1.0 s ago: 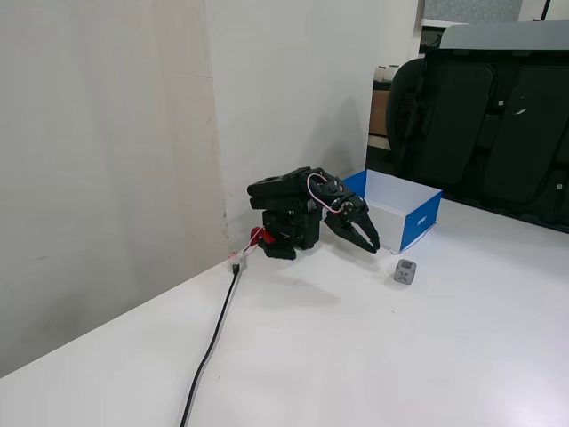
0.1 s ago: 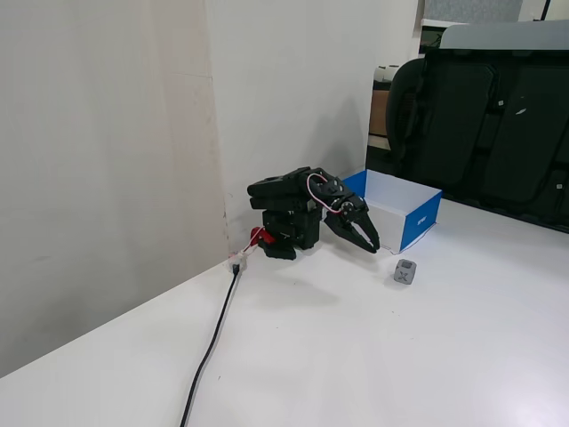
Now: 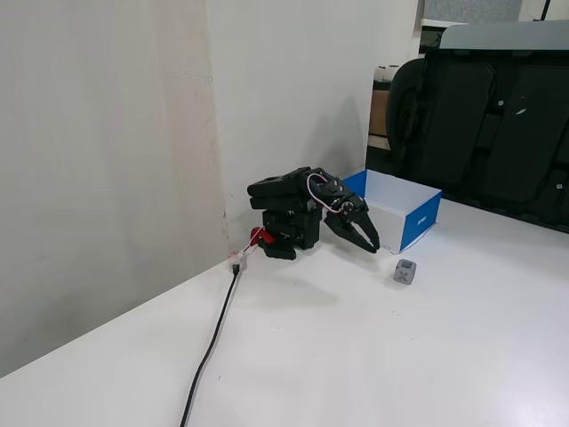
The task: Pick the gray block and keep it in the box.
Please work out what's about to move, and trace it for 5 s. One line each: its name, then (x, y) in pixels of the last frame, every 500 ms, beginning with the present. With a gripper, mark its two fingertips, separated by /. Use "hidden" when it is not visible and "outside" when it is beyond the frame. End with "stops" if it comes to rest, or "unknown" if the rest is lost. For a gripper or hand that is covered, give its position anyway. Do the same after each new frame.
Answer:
gray block: (405, 271) (405, 271) (405, 271) (404, 268) (403, 265) (401, 258) (394, 237) (387, 216) (383, 204) stops
black robot gripper: (374, 253)/(379, 248) (372, 255)/(375, 251) (390, 232)/(395, 228) (391, 245)/(402, 244) (391, 258)/(409, 260) (391, 262)/(413, 266) (388, 229)/(407, 230) (385, 197)/(401, 194) (387, 187)/(399, 182) (396, 211)/(403, 206) (389, 232)/(393, 227)

